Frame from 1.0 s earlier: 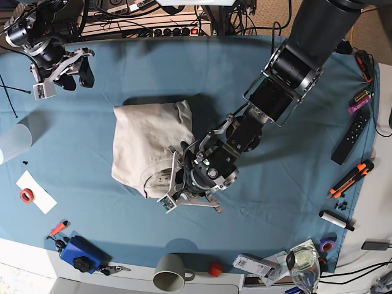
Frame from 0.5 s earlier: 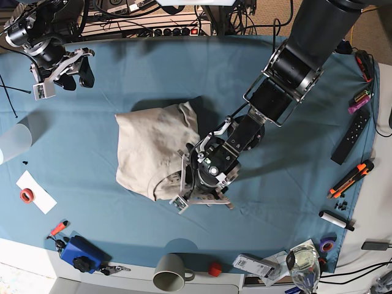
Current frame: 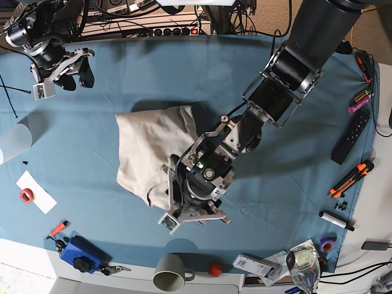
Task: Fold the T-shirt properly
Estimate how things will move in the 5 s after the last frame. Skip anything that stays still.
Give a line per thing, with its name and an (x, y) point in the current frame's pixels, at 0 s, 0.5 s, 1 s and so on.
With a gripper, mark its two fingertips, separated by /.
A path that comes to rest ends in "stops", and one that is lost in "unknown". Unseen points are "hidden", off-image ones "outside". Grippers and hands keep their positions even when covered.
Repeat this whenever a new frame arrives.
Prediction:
beige T-shirt: (162, 160) (162, 157) (161, 152) stops
robot's left gripper: (187, 213)/(176, 203) (188, 201)/(178, 192) (155, 160)/(146, 149) (161, 147)/(152, 138) (205, 201)/(192, 194) (268, 187)/(267, 187) (294, 143)/(294, 143) (310, 88)/(310, 87) (297, 30)/(297, 30) (296, 10)/(295, 10) (278, 0)/(278, 0)
robot's right gripper: (93, 78)/(77, 82) (93, 78)/(78, 82) (92, 78)/(76, 81) (92, 78)/(76, 82) (92, 80)/(76, 83) (92, 80)/(76, 83) (98, 69)/(83, 73) (107, 42)/(92, 45) (110, 6)/(96, 9) outside outside

